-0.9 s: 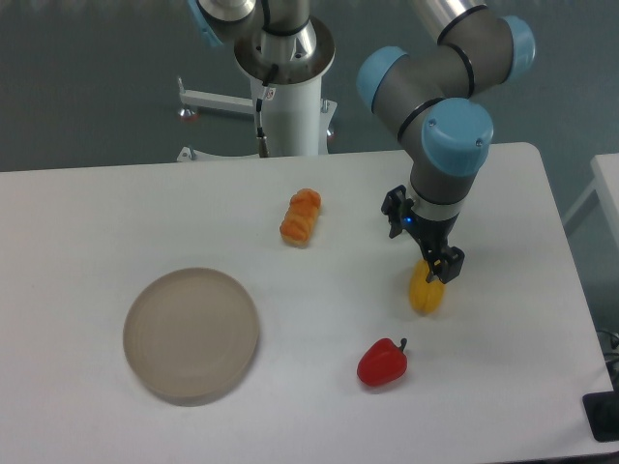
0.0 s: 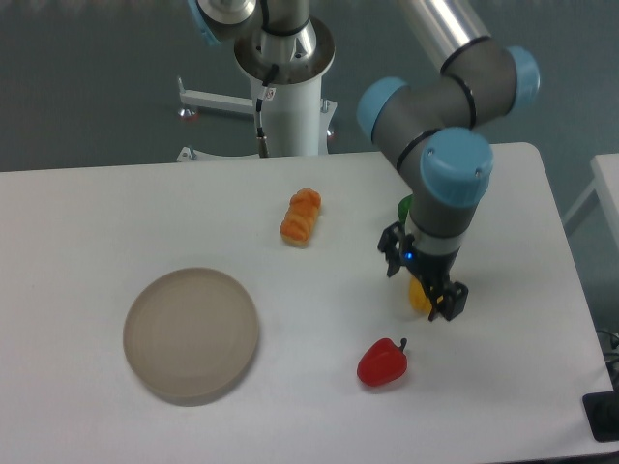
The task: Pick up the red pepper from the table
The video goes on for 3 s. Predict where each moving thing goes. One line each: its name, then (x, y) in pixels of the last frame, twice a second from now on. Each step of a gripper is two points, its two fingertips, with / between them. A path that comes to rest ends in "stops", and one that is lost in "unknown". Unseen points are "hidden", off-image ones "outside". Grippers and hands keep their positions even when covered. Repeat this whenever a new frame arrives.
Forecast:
red pepper: (382, 363) (382, 363) (382, 363) (383, 360) (389, 346) (408, 304) (425, 260)
gripper: (439, 311)/(399, 271) (413, 367)/(374, 327) (404, 378)/(370, 337) (400, 383)/(372, 340) (385, 371)/(376, 359) (417, 307)/(406, 297) (429, 264)/(418, 254)

